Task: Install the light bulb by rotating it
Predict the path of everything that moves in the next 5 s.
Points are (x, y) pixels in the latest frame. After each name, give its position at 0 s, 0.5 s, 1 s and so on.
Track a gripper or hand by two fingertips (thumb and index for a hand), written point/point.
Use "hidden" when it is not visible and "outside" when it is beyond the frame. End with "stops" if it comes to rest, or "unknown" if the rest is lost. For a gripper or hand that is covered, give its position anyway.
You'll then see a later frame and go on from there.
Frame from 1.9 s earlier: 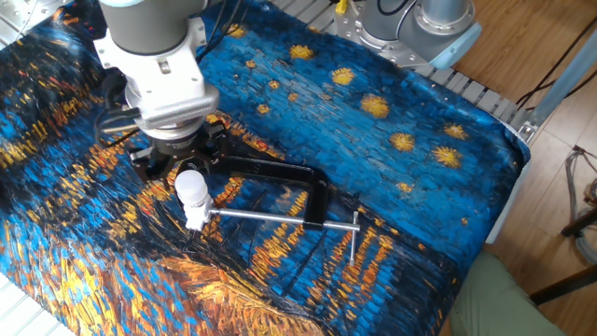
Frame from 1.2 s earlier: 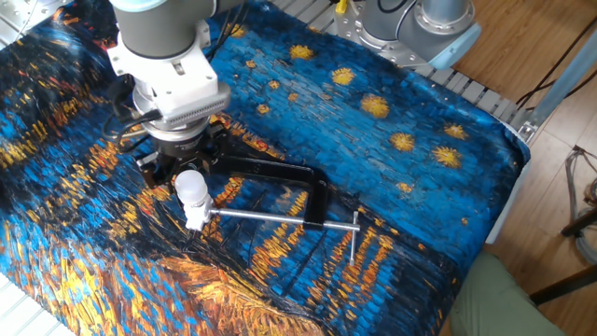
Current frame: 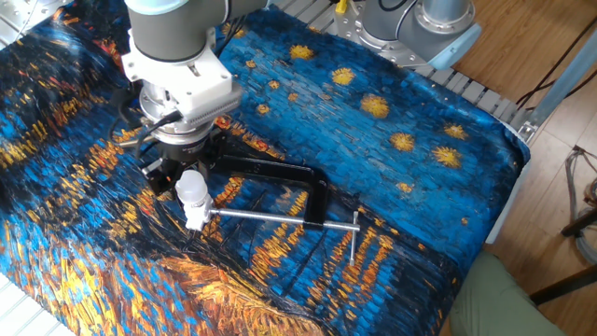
white bulb socket: (198, 214) (198, 214) (198, 214) (198, 212) (198, 210) (196, 208) (194, 205) (195, 204) stops
black C-clamp with silver screw: (277, 196) (277, 196) (277, 196) (277, 198) (277, 203) (275, 206) (272, 210) stops
gripper: (205, 176)/(174, 194) (205, 177)/(178, 193) (205, 178)/(181, 191) (207, 179)/(184, 188) (208, 178)/(185, 185) (207, 179)/(186, 182) (198, 180)/(179, 178) (200, 181)/(183, 176) (202, 180)/(179, 172) (211, 175)/(175, 164) (210, 168)/(175, 161)

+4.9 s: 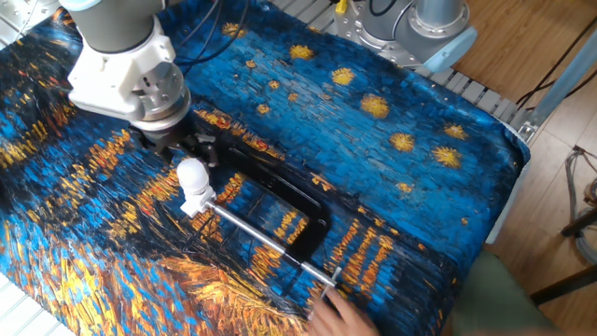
hand on the left: (349, 302)/(327, 289) (342, 279)/(319, 261) (322, 248)/(295, 230) stops
hand on the right: outside (383, 284)/(363, 268) (329, 249)/(303, 234) stops
gripper: (211, 170)/(174, 162) (208, 158)/(178, 156) (195, 162)/(193, 161) (197, 166)/(194, 165) (213, 155)/(202, 153) (208, 156)/(175, 164) (210, 164)/(180, 180) (210, 162)/(182, 182) (210, 160)/(184, 181) (212, 164)/(187, 184) (211, 166)/(188, 186)

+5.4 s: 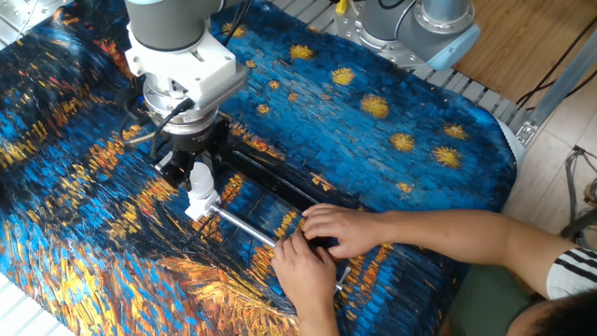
white light bulb: (201, 180) (201, 180) (199, 180) (198, 180) (197, 180) (194, 181) (191, 182) (189, 181) (187, 180) (189, 181) (191, 183)
gripper: (211, 167)/(189, 185) (209, 169)/(192, 183) (206, 173)/(196, 181) (203, 178)/(197, 181) (188, 178)/(187, 178) (180, 184)/(180, 184) (193, 181)/(170, 177) (201, 174)/(172, 168) (200, 179)/(170, 171) (205, 173)/(177, 165) (203, 159)/(176, 158)

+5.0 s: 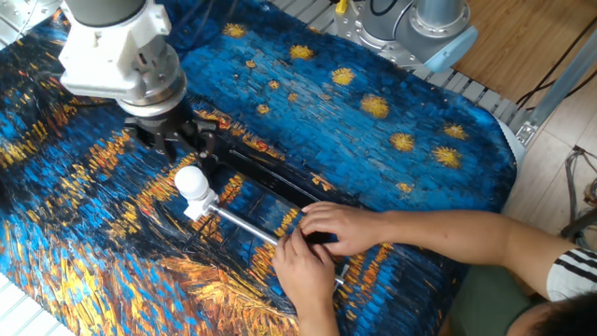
hand on the left: (316, 245)/(298, 229) (317, 245)/(298, 229) (315, 243)/(296, 231) (264, 212)/(231, 204) (251, 192)/(217, 187) (266, 213)/(237, 204) (279, 233)/(258, 219) stops
gripper: (205, 161)/(177, 159) (197, 156)/(165, 163) (197, 158)/(164, 172) (202, 159)/(170, 179) (202, 161)/(171, 183) (203, 160)/(172, 182) (208, 160)/(176, 182) (212, 163)/(181, 185) stops

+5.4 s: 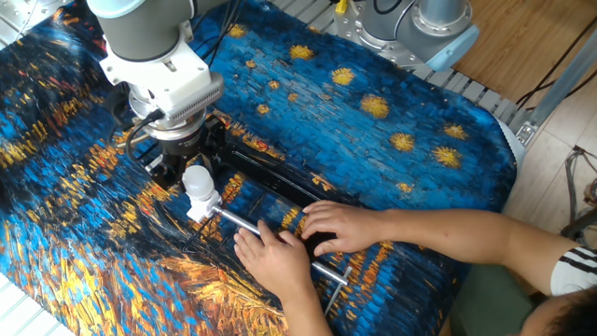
gripper: (213, 167)/(186, 186) (212, 169)/(188, 187) (209, 171)/(190, 185) (203, 174)/(189, 183) (202, 179)/(193, 184) (196, 180)/(188, 182) (191, 185)/(185, 185) (195, 186)/(178, 182) (214, 178)/(180, 171) (215, 173)/(182, 168) (214, 164)/(180, 169)

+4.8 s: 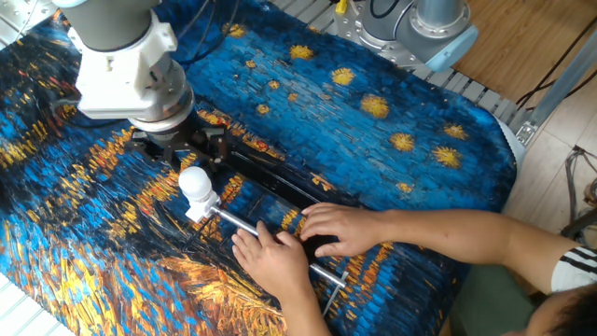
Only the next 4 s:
gripper: (217, 167)/(183, 168) (207, 164)/(173, 173) (204, 166)/(172, 180) (206, 166)/(175, 183) (209, 169)/(180, 186) (207, 173)/(184, 186) (201, 175)/(184, 183) (199, 179)/(185, 183) (198, 182)/(187, 182)

